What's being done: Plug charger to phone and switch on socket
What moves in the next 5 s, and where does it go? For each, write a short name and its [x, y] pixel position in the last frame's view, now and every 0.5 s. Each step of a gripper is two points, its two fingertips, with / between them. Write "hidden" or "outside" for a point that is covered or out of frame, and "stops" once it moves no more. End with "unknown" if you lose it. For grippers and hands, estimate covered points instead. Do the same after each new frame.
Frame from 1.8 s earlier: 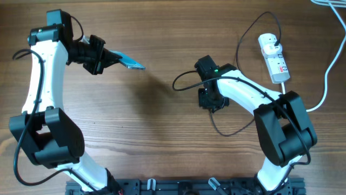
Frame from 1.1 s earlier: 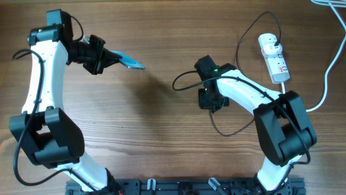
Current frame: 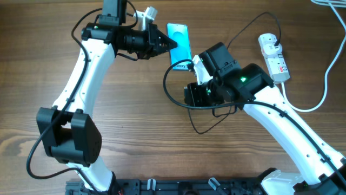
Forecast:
blue Galaxy S25 phone: [180, 47] [183, 48] [184, 48] stops
robot's right gripper: [187, 100]/[187, 100] [186, 92]/[186, 92] stops

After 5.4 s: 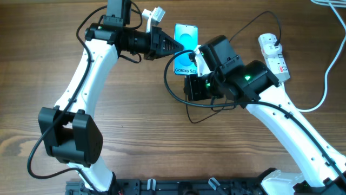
robot's right gripper: [186, 90]/[186, 90] [186, 90]/[186, 90] [185, 90]/[185, 90] [185, 91]/[185, 91] [185, 91]/[186, 91] [186, 91]/[186, 91] [186, 91]/[187, 91] [186, 90]/[187, 90] [184, 88]/[185, 88] [183, 83]/[184, 83] [185, 76]/[191, 75]

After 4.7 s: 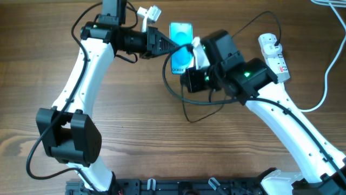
blue Galaxy S25 phone: [182, 48] [181, 54] [183, 71] [191, 77] [197, 80] stops
black charger cable: [230, 65] [230, 67] [232, 73] [236, 75] [238, 76] stops
robot's left gripper: [178, 49]/[178, 49] [177, 55]/[177, 54] [182, 70]/[182, 70] [194, 77]/[194, 77] [189, 78]/[192, 77] [173, 80]/[193, 75] [121, 57]/[152, 52] [118, 58]/[149, 53] stops
robot's right gripper: [182, 78]/[185, 77] [185, 83]/[201, 81] [212, 70]/[238, 78] [211, 72]/[238, 80] [211, 71]/[238, 80] [216, 76]/[243, 83] [277, 38]/[307, 49] [306, 34]/[332, 49] [302, 34]/[326, 50] [291, 50]/[313, 64] [283, 55]/[303, 69]

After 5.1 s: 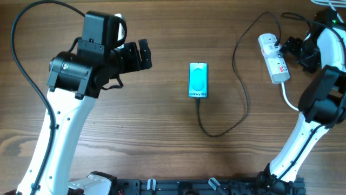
robot's right gripper: [282, 55]/[303, 69] [282, 55]/[302, 69] [281, 55]/[301, 69] [277, 59]/[296, 74] [281, 54]/[302, 71] [263, 74]/[294, 84] [267, 119]/[300, 129] [267, 119]/[300, 129] [254, 93]/[285, 90] [242, 104]/[272, 97] [244, 102]/[274, 96]

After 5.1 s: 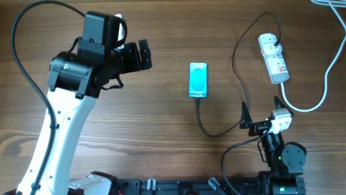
robot's left gripper: [118, 58]/[149, 53] [118, 58]/[149, 53] [118, 58]/[149, 53] [118, 58]/[149, 53] [116, 57]/[147, 52] [100, 85]/[129, 78] [98, 96]/[127, 97] [93, 100]/[120, 100] [93, 104]/[121, 103] [84, 106]/[113, 102] [86, 105]/[115, 102]

